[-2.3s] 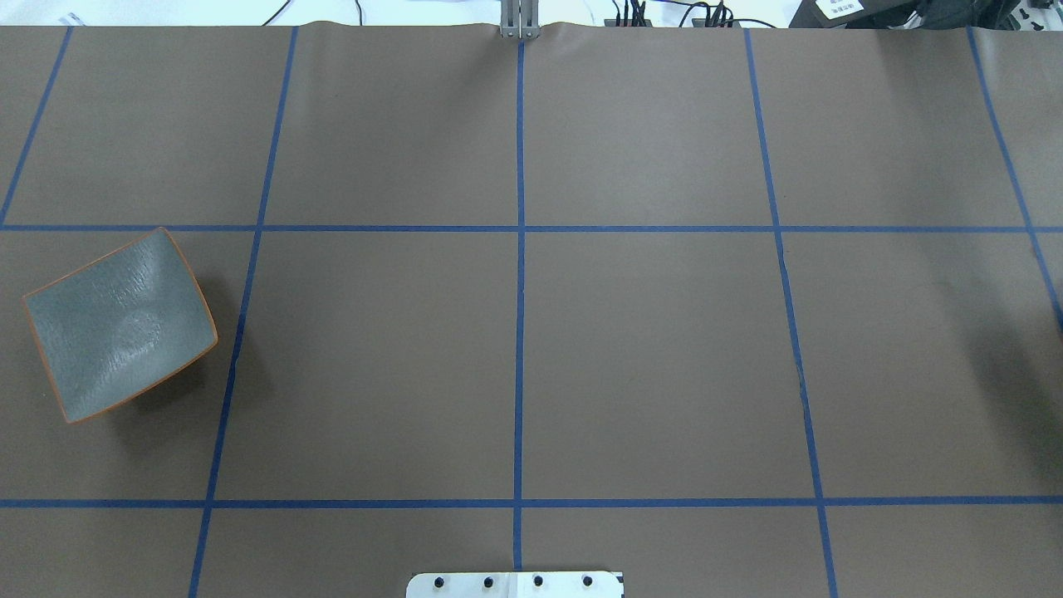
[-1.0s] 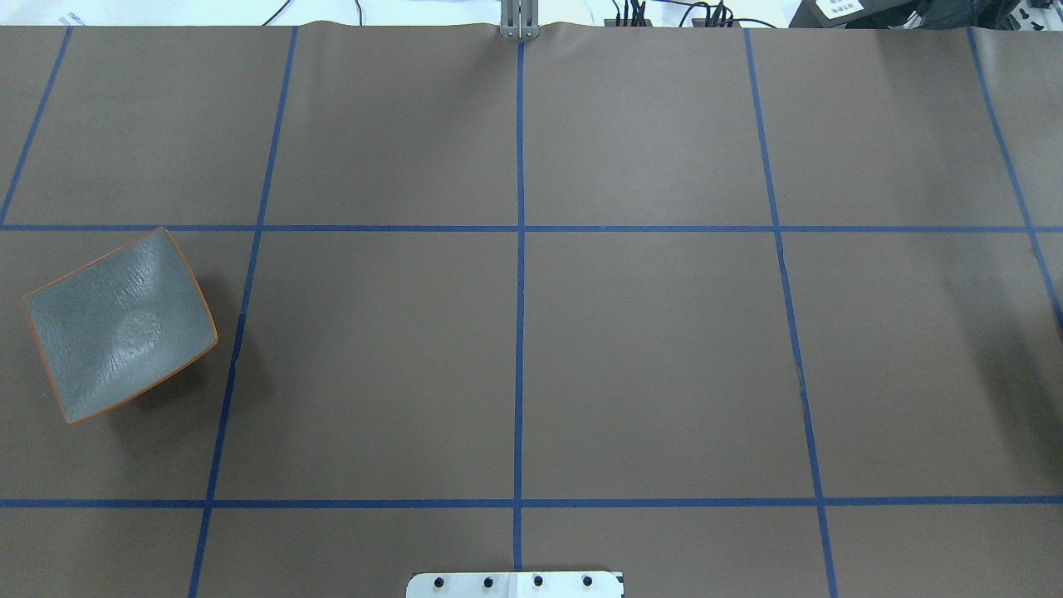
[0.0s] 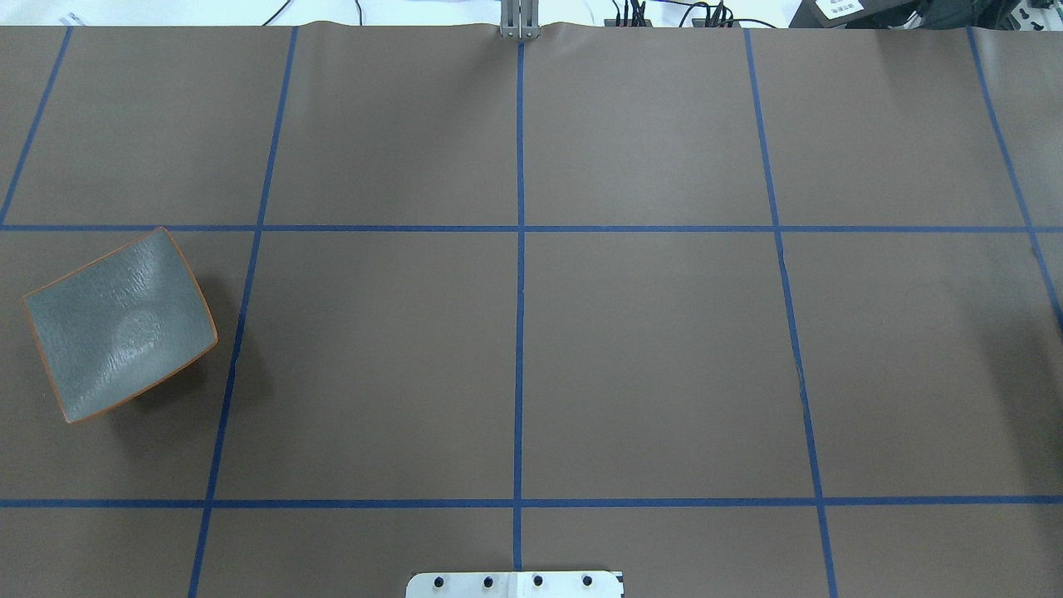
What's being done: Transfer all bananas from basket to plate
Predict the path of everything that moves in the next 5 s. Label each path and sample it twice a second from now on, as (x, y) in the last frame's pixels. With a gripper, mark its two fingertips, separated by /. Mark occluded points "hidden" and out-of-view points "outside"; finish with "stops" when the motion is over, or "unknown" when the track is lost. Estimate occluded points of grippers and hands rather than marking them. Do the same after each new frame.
bright yellow banana: hidden hidden hidden hidden hidden hidden hidden hidden hidden (991, 178) (801, 174)
robot's left gripper: outside outside outside outside outside outside outside outside outside outside/(54, 126) (181, 121)/(237, 105)
robot's right gripper: outside outside outside outside outside outside outside outside outside (979, 191)/(1003, 192) (773, 186)/(798, 187)

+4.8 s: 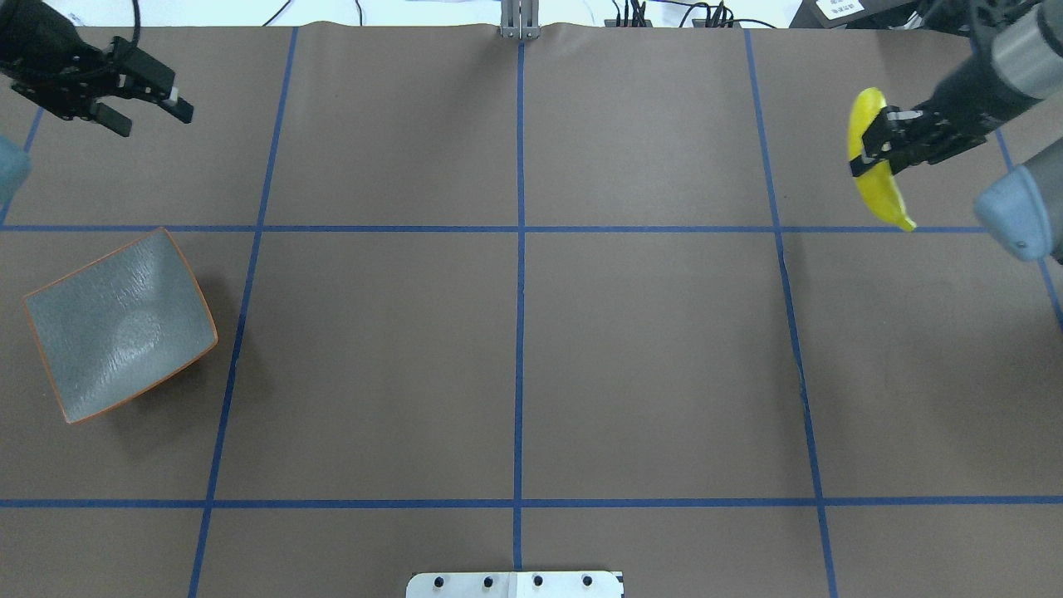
bright yellow banana: (874, 161) (710, 192) (602, 216) (525, 225) (481, 226) (472, 228) (469, 220) (472, 212) (475, 204) (400, 211) (311, 220)
robot's left gripper: (124, 129)/(182, 118) (222, 114)/(276, 92) (278, 112)/(330, 82) (353, 129)/(402, 95) (408, 148)/(453, 116) (439, 177)/(483, 151) (445, 188)/(484, 166) (442, 190)/(481, 171) (450, 193)/(484, 176) (461, 191)/(480, 182) (429, 202)/(446, 194)
robot's right gripper: (859, 174)/(883, 176) (682, 214)/(708, 212) (575, 241)/(603, 238) (500, 251)/(529, 249) (459, 250)/(489, 248) (447, 252)/(477, 249) (448, 240)/(478, 237) (453, 227)/(483, 224) (448, 224)/(479, 222) (445, 221)/(479, 219) (504, 217)/(569, 214)

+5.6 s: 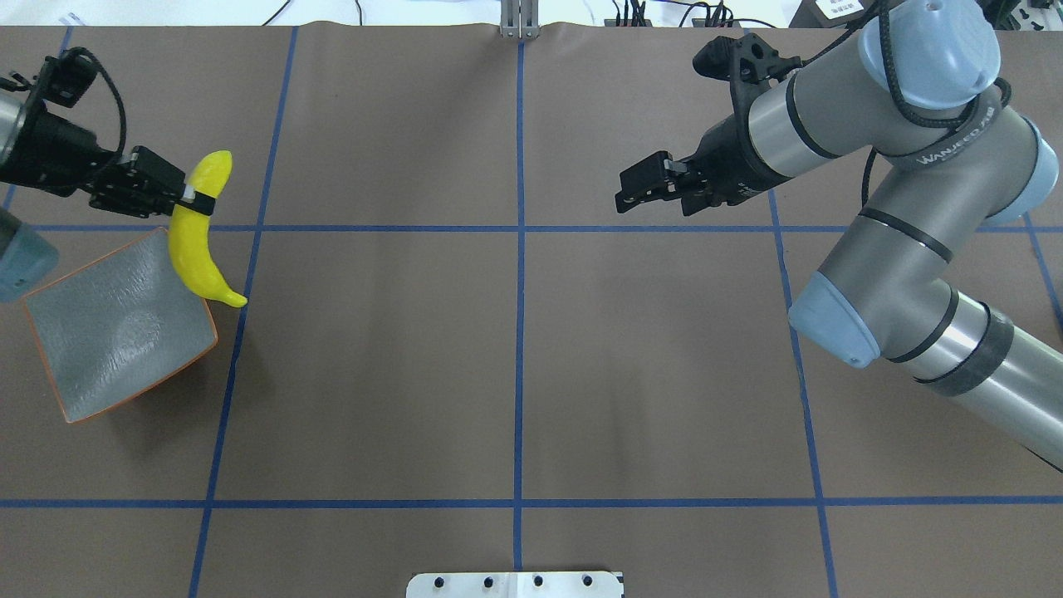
bright yellow banana: (198, 233) (134, 258) (90, 277) (116, 282) (129, 313) stops
robot's left gripper: (204, 215)/(217, 207) (106, 247)/(117, 240) (98, 260)/(109, 253) (98, 263)/(111, 256) (93, 270)/(115, 257) (92, 270)/(115, 257) (92, 255)/(114, 242) (65, 170)/(89, 154) (22, 109)/(52, 94) outside/(8, 82) outside/(7, 100)
robot's right gripper: (619, 206)/(679, 209) (635, 209)/(695, 213) (638, 210)/(697, 215) (638, 210)/(698, 215) (639, 209)/(699, 215) (652, 201)/(712, 208) (720, 168)/(779, 179) (876, 162)/(938, 168) (995, 162)/(1060, 164) outside outside

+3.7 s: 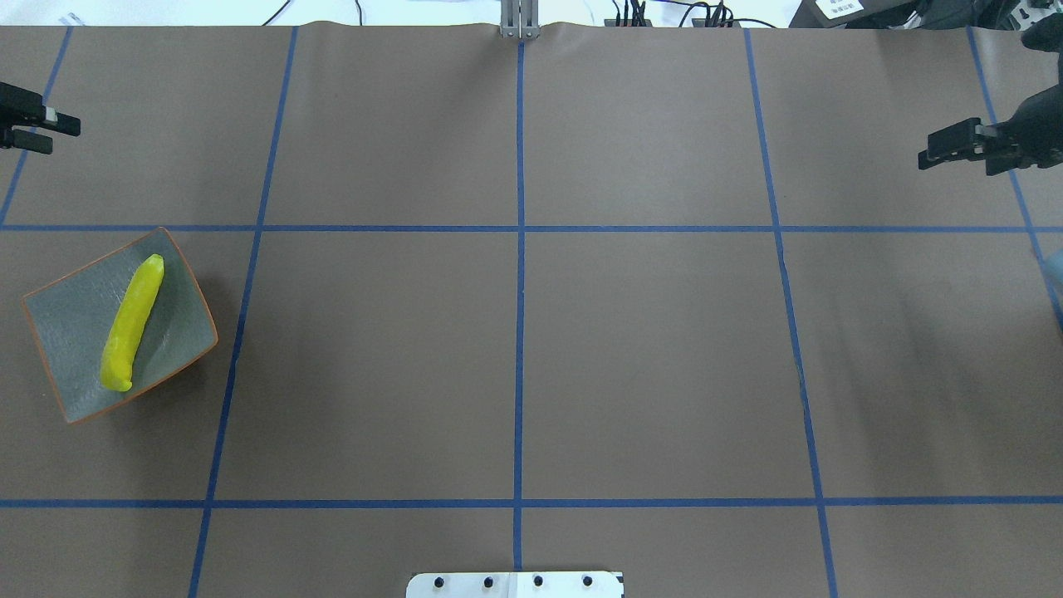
robot's left gripper: (53, 147)/(79, 131) (4, 97)/(38, 87) outside/(6, 88) outside/(4, 104) outside/(1, 107) outside/(21, 129) outside/(35, 146) outside/(33, 141) stops
robot's right gripper: (920, 163)/(983, 168) (1026, 164)/outside outside outside outside outside outside outside outside outside outside

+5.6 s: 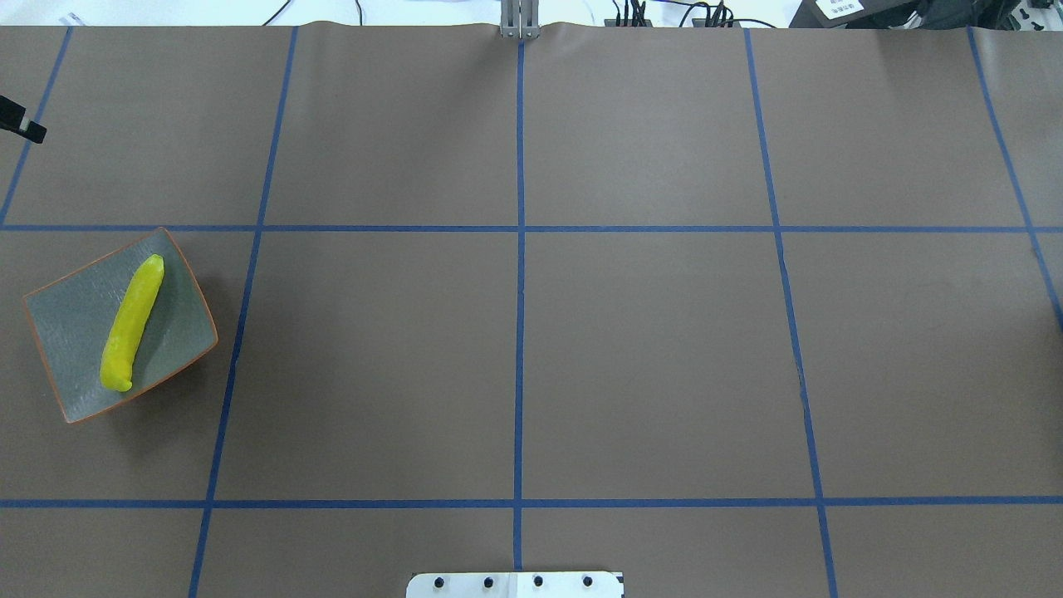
darker yellow banana: hidden hidden (991, 158) (833, 174) (675, 191) (625, 202) (606, 212) (587, 222) (583, 221) (583, 221) (529, 221)
robot's left gripper: outside/(41, 137) (48, 123)/(89, 115) (143, 113)/(190, 95) (261, 102)/(311, 81) (394, 127)/(446, 98) (492, 174)/(542, 131) (539, 192)/(590, 143) (547, 195)/(596, 149) (561, 199)/(604, 158) (578, 193)/(601, 172) (565, 197)/(588, 175)
robot's right gripper: outside outside (940, 135)/(966, 146) (703, 155)/(730, 168) (637, 172)/(665, 189) (603, 189)/(631, 206) (585, 201)/(613, 218) (577, 204)/(605, 220) (572, 201)/(600, 217) (571, 198)/(603, 216) (602, 178)/(658, 214)

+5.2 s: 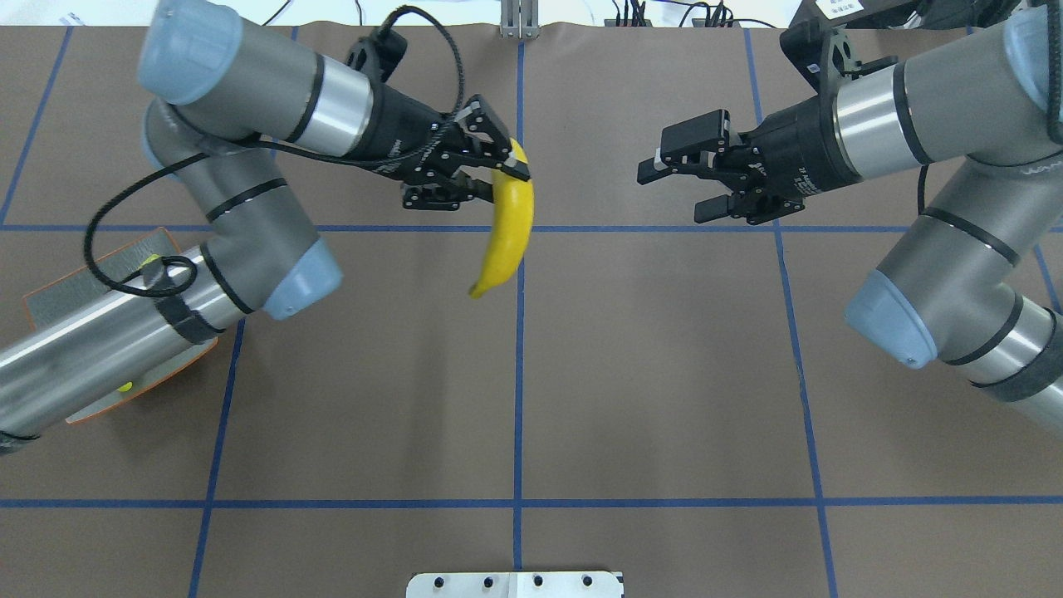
darker yellow banana: (507, 221) (285, 200) (129, 223) (50, 267) (33, 295) (44, 308) (65, 310) (110, 313) stops
robot's left gripper: (501, 196)/(522, 175) (285, 180)/(302, 163) (129, 206)/(148, 198) (42, 259)/(64, 252) (25, 281)/(51, 274) (44, 292)/(70, 286) (58, 293)/(86, 287) (41, 287)/(102, 276) (64, 273)/(123, 260) (110, 224)/(170, 204) (131, 209)/(190, 187)
robot's right gripper: (641, 176)/(693, 212) (694, 171)/(743, 207) (748, 170)/(796, 198) (766, 168)/(815, 193) (769, 170)/(817, 195) (770, 171)/(819, 196) (770, 170)/(819, 196) (772, 169)/(820, 195) (808, 167)/(856, 193) (978, 191)/(1029, 206) outside

